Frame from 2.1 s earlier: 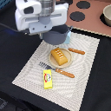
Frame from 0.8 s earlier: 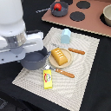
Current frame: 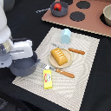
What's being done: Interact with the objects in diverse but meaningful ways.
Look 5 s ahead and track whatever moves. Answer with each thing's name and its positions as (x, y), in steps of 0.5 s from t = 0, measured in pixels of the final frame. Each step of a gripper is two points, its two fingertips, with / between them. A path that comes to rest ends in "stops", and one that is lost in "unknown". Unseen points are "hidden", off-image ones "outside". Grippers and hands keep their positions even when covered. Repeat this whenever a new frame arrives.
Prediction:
gray two-handled pot: (23, 63) (20, 60) (20, 48) (18, 38) (20, 40) (23, 43) (23, 45) (24, 46) stops
gripper: (9, 64)/(10, 64) (6, 61)/(6, 61) (6, 48)/(6, 48) (3, 39)/(4, 39) (9, 45)/(9, 45) (13, 49)/(13, 49) (15, 51)/(15, 51) (9, 48)/(22, 43) (15, 34)/(30, 28) (33, 27)/(45, 19) (47, 20)/(54, 11)

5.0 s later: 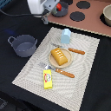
light blue milk carton: (66, 36) (66, 36) (66, 36) (66, 36) (66, 36) (66, 36) (66, 36) (66, 36) (64, 36) (59, 33) (53, 27)
gripper: (47, 20)/(54, 11) (55, 17)/(58, 9) (62, 20)/(65, 10) (67, 25)/(70, 14) (70, 32)/(73, 22) (66, 37)/(70, 27) (65, 39)/(68, 28) (65, 36)/(67, 30) (64, 36)/(66, 30) (59, 35)/(61, 28) (52, 26)/(54, 21)

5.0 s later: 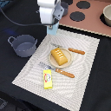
light blue milk carton: (53, 27) (46, 20) (40, 19) (39, 21) (39, 25) (38, 27) (38, 29) stops
gripper: (52, 26)/(54, 21) (45, 17)/(47, 12) (39, 17)/(42, 12) (37, 20)/(40, 15) (37, 24)/(40, 19) (37, 27)/(40, 22) (36, 27)/(41, 19) (41, 23)/(46, 15) (48, 23)/(54, 14) (50, 30)/(59, 21) (52, 39)/(62, 30)

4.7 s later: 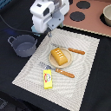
gripper: (50, 34)/(60, 25) (52, 41)/(63, 32) (53, 45)/(65, 36) (54, 52)/(66, 43) (52, 57)/(63, 48) (50, 58)/(62, 50) (52, 59)/(65, 51) (54, 59)/(67, 52) (54, 59)/(68, 53) (54, 60)/(67, 53) (56, 59)/(64, 55)

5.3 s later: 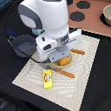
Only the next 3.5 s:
toy bread loaf: (61, 57) (69, 46) (76, 35) (75, 35) (74, 36) (74, 34) (79, 25) (80, 19)
gripper: (57, 59)/(66, 55) (64, 51)/(74, 47) (72, 37)/(81, 33) (74, 34)/(81, 30) (70, 41)/(76, 37) (72, 37)/(79, 33) (78, 23)/(85, 19) (79, 20)/(86, 16)

